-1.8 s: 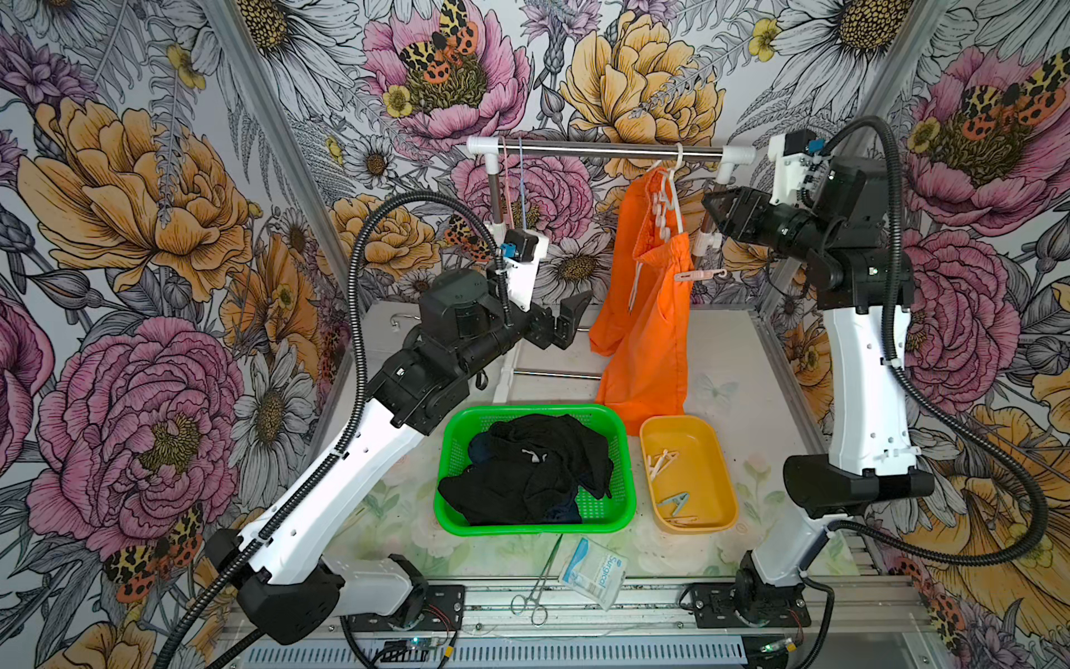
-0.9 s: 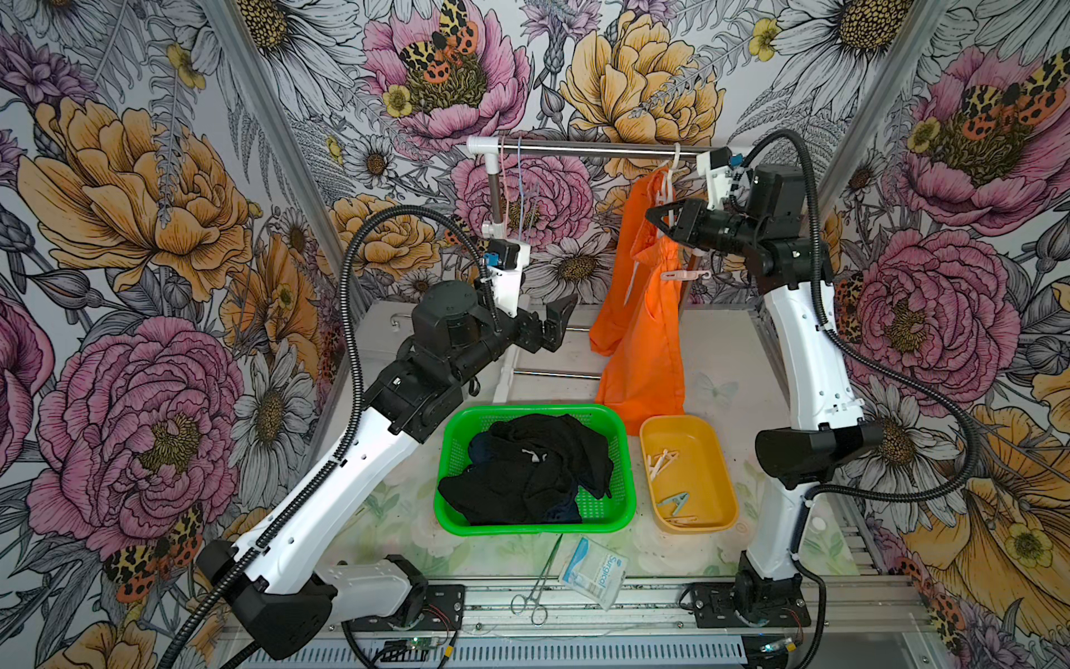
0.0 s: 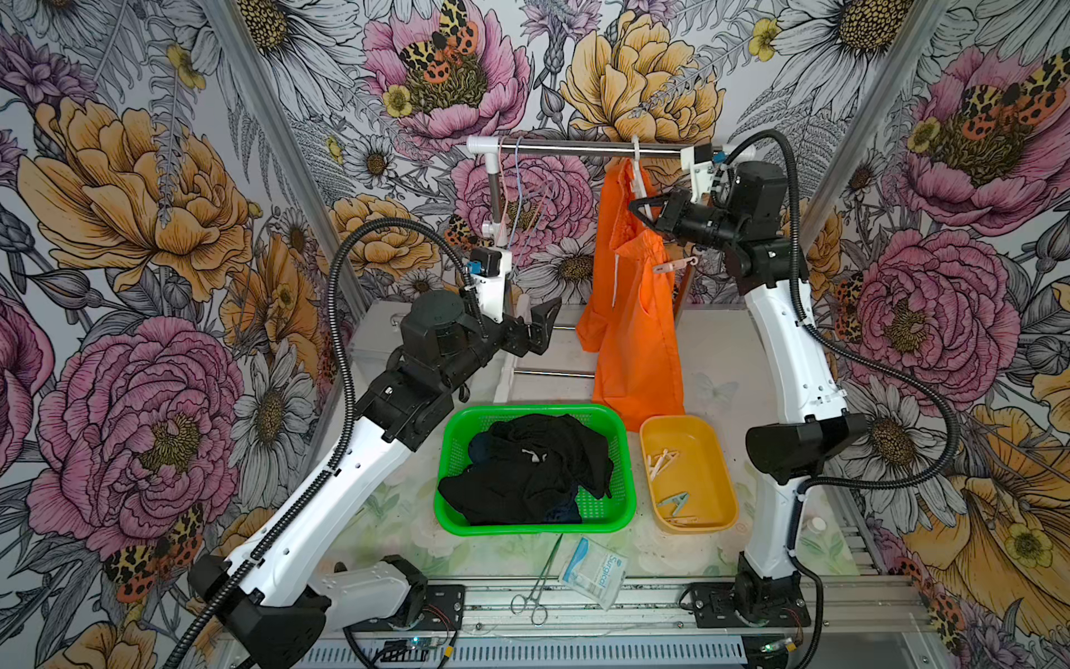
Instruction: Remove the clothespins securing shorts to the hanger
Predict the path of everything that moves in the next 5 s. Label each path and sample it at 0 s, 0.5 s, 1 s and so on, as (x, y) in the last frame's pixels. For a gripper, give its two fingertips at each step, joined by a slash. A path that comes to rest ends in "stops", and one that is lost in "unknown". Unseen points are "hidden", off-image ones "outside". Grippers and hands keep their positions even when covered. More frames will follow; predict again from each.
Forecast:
orange shorts: (632, 303) (627, 299) (624, 301) (620, 307) (615, 327) (612, 331) (610, 331) (614, 319) (595, 320) (569, 318) (534, 345)
white plastic hanger: (640, 201) (634, 194) (620, 206) (619, 226) (601, 265) (595, 273) (588, 281) (591, 276) (567, 278) (533, 282) (489, 307)
white clothespin: hidden hidden (612, 154) (609, 163) (591, 193) (583, 196) (578, 204) (628, 190) (623, 198) (625, 199) (601, 228)
pink clothespin: (675, 264) (670, 259) (657, 276) (662, 301) (647, 341) (640, 361) (629, 371) (584, 376) (528, 376) (461, 387) (399, 430)
left gripper: (562, 298)/(540, 303) (558, 296)/(537, 301) (558, 284)/(537, 289) (594, 253)/(574, 255) (604, 255)/(584, 255) (602, 261)/(583, 261) (595, 264)/(585, 264) (591, 270)/(584, 268) (568, 267)/(561, 264) (540, 262)/(535, 259) (495, 293)/(489, 290)
right gripper: (629, 206)/(634, 202) (622, 197)/(627, 194) (607, 216)/(612, 212) (605, 239)/(610, 236) (596, 281)/(601, 277) (588, 296)/(594, 293) (578, 308)/(583, 304) (577, 311)/(593, 303) (610, 312)/(636, 301) (672, 313)/(709, 309) (681, 317)/(721, 315)

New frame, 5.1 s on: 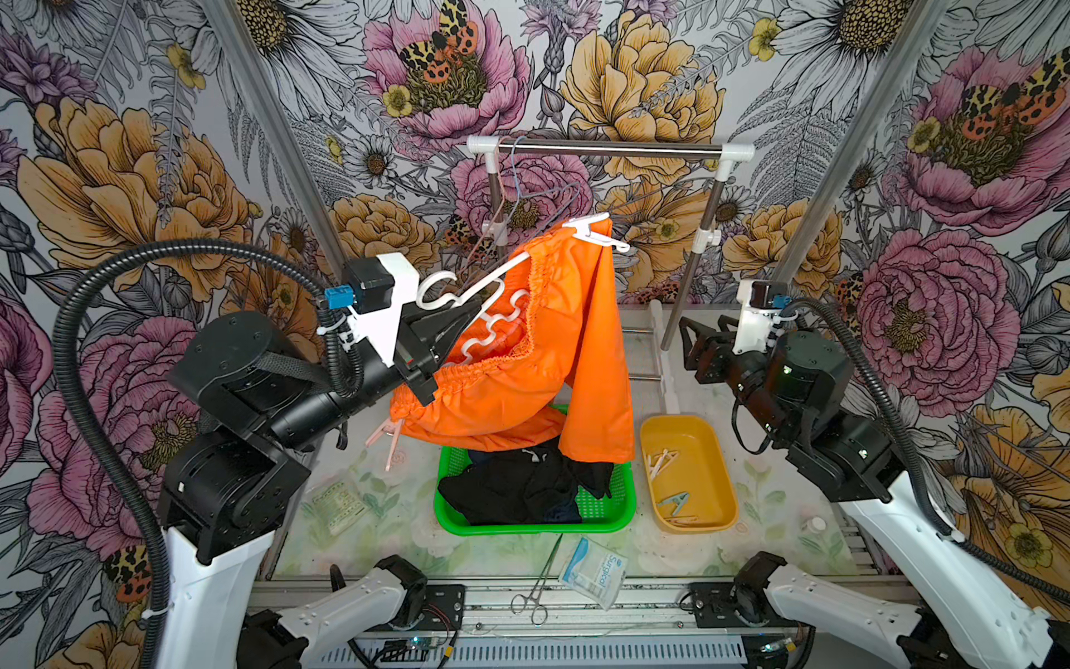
orange shorts: (527, 351) (502, 363) (497, 366) (486, 368) (490, 393) (509, 430) (520, 440) (528, 449) (527, 454) stops
white plastic hanger: (480, 313) (441, 336) (423, 342) (405, 347) (422, 366) (473, 388) (502, 391) (525, 395) (524, 406) (524, 415) (524, 417)
white clothespin: (595, 236) (567, 239) (553, 238) (538, 237) (545, 270) (581, 325) (600, 348) (616, 369) (620, 385) (624, 399) (625, 401)
pink clothespin: (386, 440) (356, 473) (338, 487) (325, 495) (334, 503) (371, 498) (404, 477) (429, 461) (426, 467) stops
left gripper: (485, 301)/(478, 298) (445, 324)/(436, 319) (421, 331)/(413, 326) (403, 336)/(395, 331) (422, 354)/(415, 350) (479, 374)/(473, 371) (510, 378)/(506, 374) (535, 384)/(532, 379) (535, 396)/(532, 391) (535, 407)/(532, 402) (536, 409)/(533, 404)
right gripper: (680, 318)/(721, 316) (667, 326)/(704, 324) (655, 330)/(691, 327) (648, 330)/(684, 328) (647, 331)/(681, 329) (648, 343)/(680, 338) (645, 363)/(676, 355) (641, 383)/(669, 368) (630, 400)/(654, 370) (619, 414)/(640, 373) (615, 418)/(631, 380)

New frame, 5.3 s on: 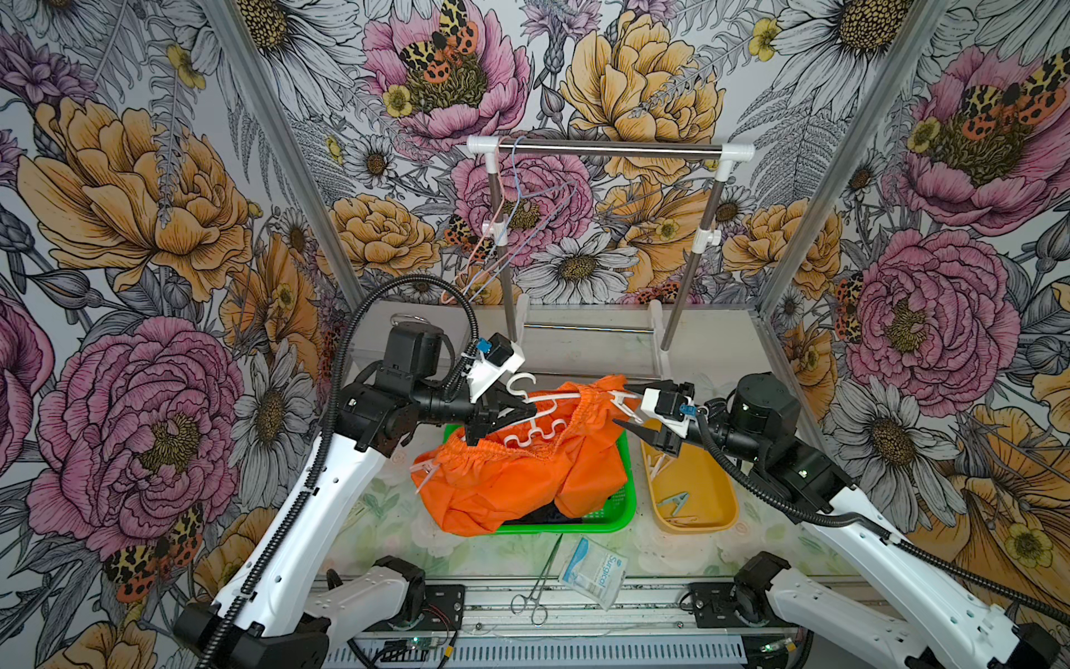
white plastic hanger: (525, 418) (525, 420) (525, 421) (520, 421) (520, 424) (523, 428) (525, 432) (527, 432) (527, 432) (537, 423) (552, 411)
white clothespin: (625, 403) (629, 406) (625, 406) (629, 404) hidden hidden hidden hidden (679, 492) stops
pink clothespin: (423, 473) (423, 475) (423, 477) (419, 478) (418, 481) (418, 484) (418, 487) (420, 487) (421, 485) (430, 470) (448, 440)
left gripper: (537, 410)/(533, 405) (537, 413)/(533, 408) (537, 415)/(533, 410) (530, 413)/(527, 408) (530, 416)/(526, 411) (531, 421)/(528, 416) (533, 425)/(530, 420) (537, 425)/(533, 420) (537, 425)/(533, 420) (547, 416)/(543, 411) (567, 403)/(563, 398)
right gripper: (612, 420)/(625, 385) (614, 415)/(622, 393) (614, 410)/(619, 400) (618, 406)/(623, 398) (634, 424)/(639, 417) (656, 449)/(660, 444) (677, 475)/(680, 470) (672, 477)/(680, 467) (659, 440)/(672, 425) (645, 396)/(662, 383) (610, 398)/(619, 380)

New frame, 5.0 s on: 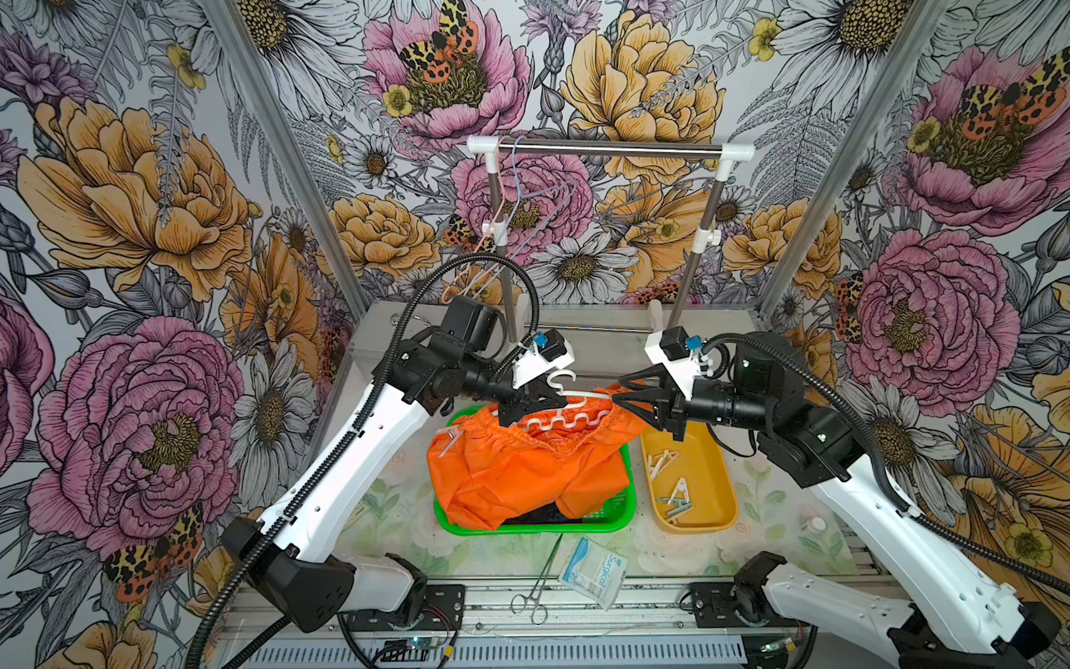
pink clothespin: (448, 440) (450, 440) (450, 440) hidden hidden hidden (455, 423) (454, 423) (453, 423) stops
left gripper: (567, 403)/(563, 398) (570, 407)/(567, 402) (566, 413)/(560, 407) (535, 431)/(516, 416) (504, 449)/(472, 426) (485, 447)/(452, 424) (475, 430)/(446, 415) (471, 428)/(451, 417) (468, 426)/(455, 419) (465, 425)/(460, 421) (459, 419)/(454, 415)
right gripper: (610, 398)/(619, 380) (589, 408)/(593, 390) (582, 415)/(585, 399) (583, 416)/(586, 404) stops

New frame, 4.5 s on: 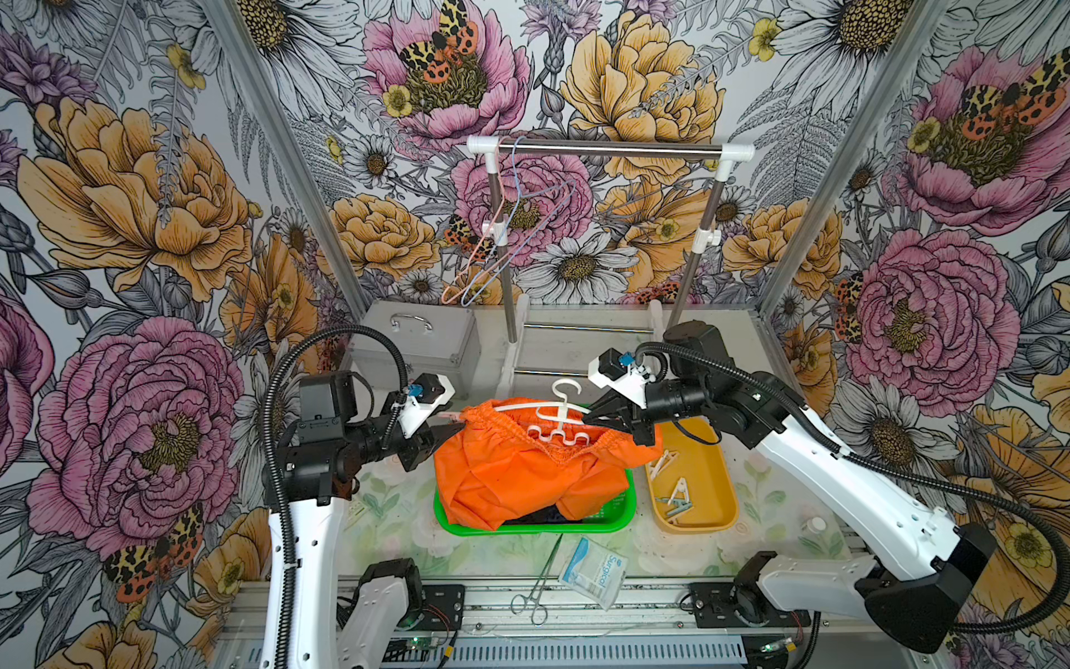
white plastic hanger: (562, 415) (562, 414) (562, 413) (562, 410) (563, 396) (563, 386) stops
pink clothespin: (451, 423) (448, 416) (445, 409) (448, 415) (515, 440) hidden hidden hidden hidden (672, 493) (672, 493)
left gripper: (465, 425)/(460, 421) (459, 419)/(454, 415) (454, 414)/(449, 409) (463, 418)/(456, 413) (527, 445)/(522, 440) (624, 498)/(620, 493) (674, 514)/(672, 507) (691, 511)/(689, 505) (700, 513)/(693, 485) (677, 522)/(670, 482) (620, 481)/(599, 440)
right gripper: (582, 420)/(585, 413) (582, 419)/(585, 412) (582, 418)/(585, 412) (580, 415)/(583, 409) (580, 401)/(583, 396) (577, 395)/(580, 390) stops

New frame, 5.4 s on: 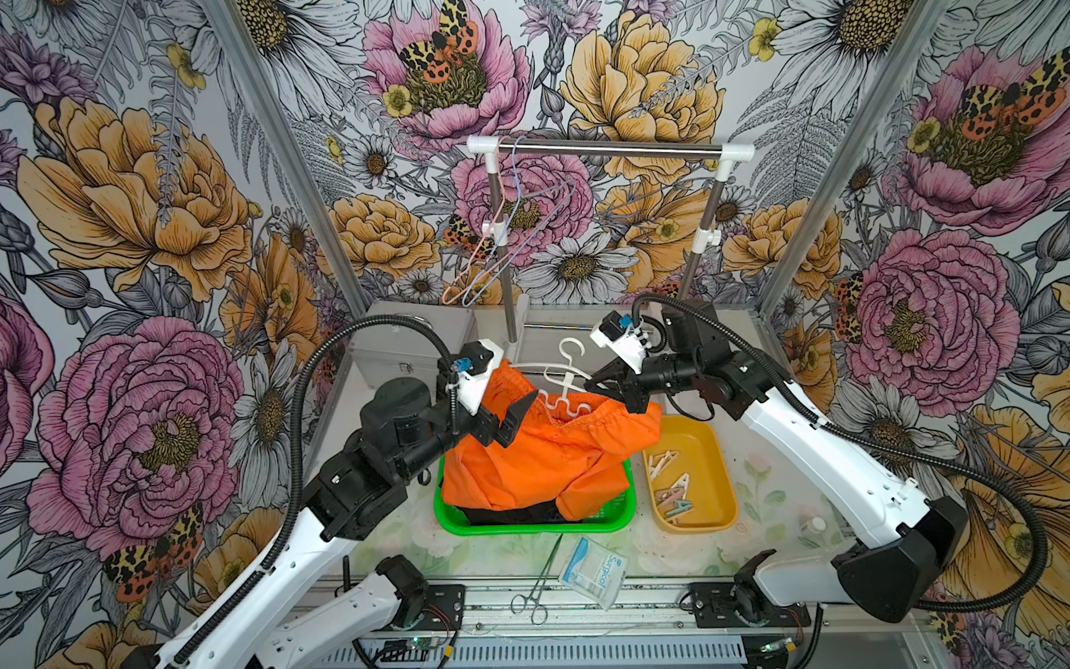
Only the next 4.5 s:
white plastic hanger: (568, 378) (562, 391) (558, 405) (554, 413) (547, 416) (536, 416) (525, 415) (520, 415) (520, 408) (523, 405)
left gripper: (538, 391)/(507, 378) (537, 388)/(510, 360) (552, 410)/(535, 380) (555, 416)/(547, 397) (548, 412)/(545, 406) (538, 411)/(535, 405) (529, 409)/(526, 404) (525, 408)/(522, 403) (527, 401)/(523, 396) (523, 398)/(520, 393)
right gripper: (583, 386)/(587, 381) (582, 400)/(585, 395) (577, 410)/(580, 405) (573, 418)/(577, 412) (572, 418)/(580, 407) (574, 408)/(591, 389) (576, 399)/(602, 371) (572, 388)/(610, 363) (562, 388)/(597, 371) (578, 371)/(609, 363)

